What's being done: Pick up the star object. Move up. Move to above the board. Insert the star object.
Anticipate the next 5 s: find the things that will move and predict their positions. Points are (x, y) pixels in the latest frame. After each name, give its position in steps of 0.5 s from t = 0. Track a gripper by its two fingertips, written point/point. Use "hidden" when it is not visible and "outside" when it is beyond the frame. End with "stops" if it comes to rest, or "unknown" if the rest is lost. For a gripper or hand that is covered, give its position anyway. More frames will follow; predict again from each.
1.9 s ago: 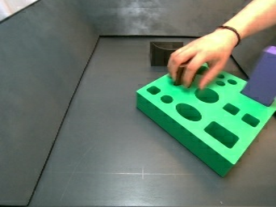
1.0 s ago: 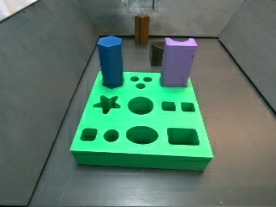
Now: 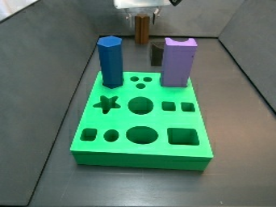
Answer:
brown star peg: (142, 29) (143, 28) (142, 27) (142, 21) (138, 12) (128, 7) hidden hidden hidden hidden hidden
gripper: (154, 25)/(133, 27) (149, 24)/(139, 25) (147, 24)/(138, 24) (147, 15)/(138, 16) (144, 5)/(134, 6) outside outside outside outside outside outside

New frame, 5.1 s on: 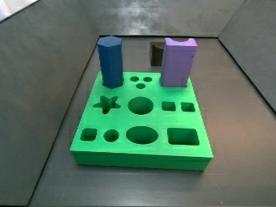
brown star peg: hidden (134, 0) (115, 13) (103, 35) (103, 62) (102, 75) (101, 86) (100, 86) (100, 86) (99, 86) (100, 91)
gripper: outside outside outside (113, 26)/(92, 22) (112, 61)/(97, 53) (110, 75)/(98, 65) (107, 85)/(99, 73) (107, 85)/(99, 73) (107, 85)/(101, 73) (105, 84)/(98, 73) (106, 93)/(98, 81)

